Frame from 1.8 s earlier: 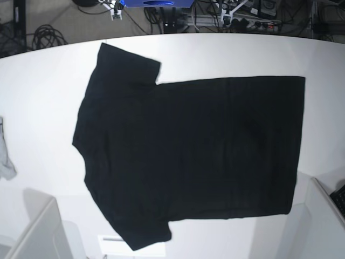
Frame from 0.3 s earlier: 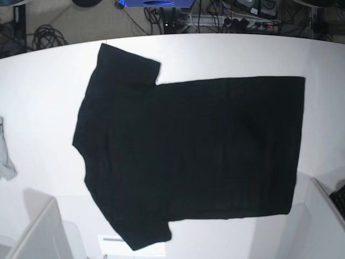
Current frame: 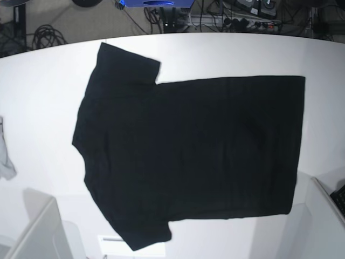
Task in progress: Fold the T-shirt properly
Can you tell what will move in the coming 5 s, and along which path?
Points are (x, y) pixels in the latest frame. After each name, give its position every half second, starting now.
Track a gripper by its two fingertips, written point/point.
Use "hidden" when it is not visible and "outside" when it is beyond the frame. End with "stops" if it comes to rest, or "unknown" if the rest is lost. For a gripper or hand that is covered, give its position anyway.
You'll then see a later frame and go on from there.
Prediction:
black T-shirt: (184, 147) (184, 147) (184, 147) (184, 147) (184, 147) (184, 147) (184, 147) (184, 147) (178, 136) (177, 128) (177, 128)
robot's left gripper: outside (245, 12)/(245, 12) (248, 55)/(248, 55) (271, 79)/(271, 79) (320, 82)/(296, 89) (319, 77)/(297, 87) (312, 75)/(293, 87) (300, 87)/(292, 92) (295, 79)/(294, 79) (291, 62)/(290, 63) (286, 84)/(285, 84)
robot's right gripper: outside (85, 9)/(85, 9) (81, 62)/(81, 62) (100, 88)/(84, 84) (92, 83)/(79, 77) (105, 79)/(95, 76) (99, 77)/(98, 77) (99, 77)/(98, 77) (88, 65)/(87, 65) (87, 55)/(87, 55) (83, 81)/(83, 81)

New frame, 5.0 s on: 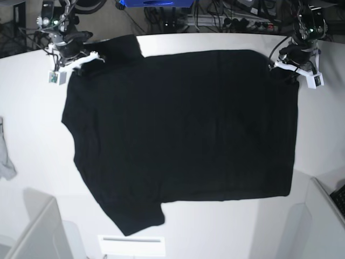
black T-shirt: (177, 127) (178, 138) (180, 147) (180, 152) (180, 154) (180, 155) (180, 155) (179, 155) (178, 154) (178, 154) (178, 147)
robot's left gripper: (286, 82)/(286, 83) (286, 99)/(285, 99) (287, 106)/(286, 107) (287, 117)/(287, 117) (288, 125)/(288, 126) (292, 129)/(291, 129) (296, 128)/(288, 133) (310, 98)/(290, 114) (299, 93)/(280, 109) (295, 104)/(282, 116) (288, 105)/(287, 106)
robot's right gripper: (83, 79)/(83, 79) (79, 109)/(79, 109) (83, 126)/(82, 125) (84, 142)/(83, 141) (91, 152)/(90, 151) (88, 156)/(88, 155) (91, 156)/(84, 153) (69, 139)/(58, 126) (75, 115)/(67, 99) (75, 129)/(67, 113) (70, 116)/(70, 115)

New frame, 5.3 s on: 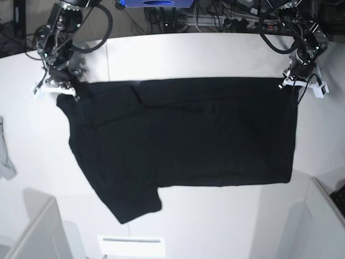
black T-shirt: (178, 136) (179, 114) (177, 102) stops
robot's left gripper: (290, 94)/(289, 95) (294, 67)/(293, 68) (294, 58)/(293, 59) (313, 46)/(298, 57) (328, 87)/(314, 97) (320, 124)/(315, 127) (315, 145)/(310, 146) (317, 146)/(311, 148) (320, 142)/(302, 148) (309, 146)/(291, 152) (302, 151)/(285, 159)
robot's right gripper: (66, 101)/(66, 100) (65, 76)/(65, 76) (63, 63)/(63, 62) (63, 74)/(57, 64) (39, 104)/(31, 94) (63, 152)/(51, 145) (86, 182)/(69, 175) (105, 182)/(88, 177) (107, 179)/(93, 175) (100, 175)/(100, 175) (101, 175)/(100, 175)

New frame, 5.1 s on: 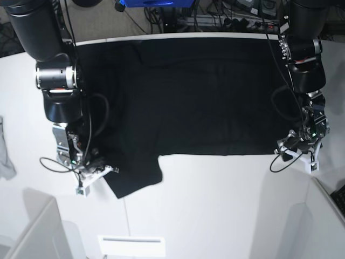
black T-shirt: (178, 101) (178, 101) (178, 101) (178, 99) (177, 92) (177, 82) (178, 78) (180, 77) (181, 75) stops
robot's left gripper: (298, 153)/(282, 159) (286, 157)/(285, 157) (287, 157)/(286, 157) (295, 146)/(294, 147) (297, 130)/(296, 129) (305, 109)/(304, 109) (302, 94)/(301, 94) (302, 91)/(301, 91) (304, 80)/(303, 80) (302, 78)/(301, 78) (315, 80)/(295, 74)
robot's right gripper: (101, 175)/(101, 175) (103, 174)/(103, 174) (101, 179)/(101, 179) (94, 169)/(94, 169) (88, 151)/(88, 151) (84, 136)/(84, 136) (75, 112)/(75, 112) (79, 101)/(79, 101) (76, 90)/(76, 90) (79, 84)/(79, 84) (83, 86)/(75, 81)

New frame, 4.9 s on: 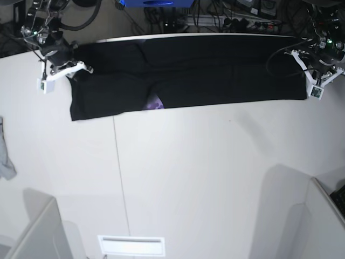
black T-shirt: (183, 73) (183, 73) (182, 79) (179, 102) (173, 113) (175, 111) (177, 110) (178, 110) (181, 109) (187, 109) (180, 109)
robot's left gripper: (310, 79)/(297, 74) (310, 78)/(310, 78) (300, 69)/(300, 69) (286, 107)/(286, 107) (284, 113)/(284, 113) (305, 117)/(305, 117) (312, 98)/(286, 104) (293, 104)/(270, 111) (284, 104)/(282, 105) (296, 112)/(294, 112) (262, 112)/(260, 112)
robot's right gripper: (82, 84)/(77, 81) (81, 109)/(80, 109) (79, 98)/(79, 98) (72, 120)/(72, 120) (64, 138)/(64, 138) (69, 142)/(69, 142) (75, 121)/(74, 121) (81, 119)/(81, 119) (84, 113)/(84, 113) (85, 107)/(85, 107) (85, 108)/(85, 108)

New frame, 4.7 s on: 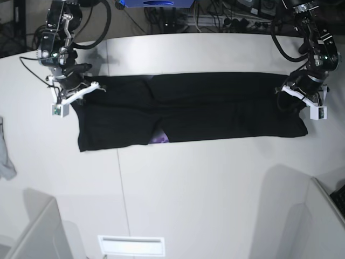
black T-shirt: (187, 108) (176, 109) (166, 109) (155, 110) stops
robot's left gripper: (291, 115)/(289, 115) (242, 112)/(240, 111) (200, 115)/(198, 115) (185, 114)/(183, 114) (178, 118)/(176, 118) (174, 116)/(172, 116) (174, 119)/(172, 119) (173, 119)/(171, 118) (180, 112)/(166, 110) (151, 115)/(133, 111) (197, 117)/(197, 117)
robot's right gripper: (85, 107)/(85, 107) (85, 108)/(85, 108) (84, 108)/(84, 108) (84, 108)/(84, 107) (84, 108)/(84, 108) (84, 108)/(84, 108) (84, 108)/(84, 108) (84, 108)/(84, 108) (84, 108)/(84, 108) (85, 108)/(84, 108) (85, 118)/(84, 118)

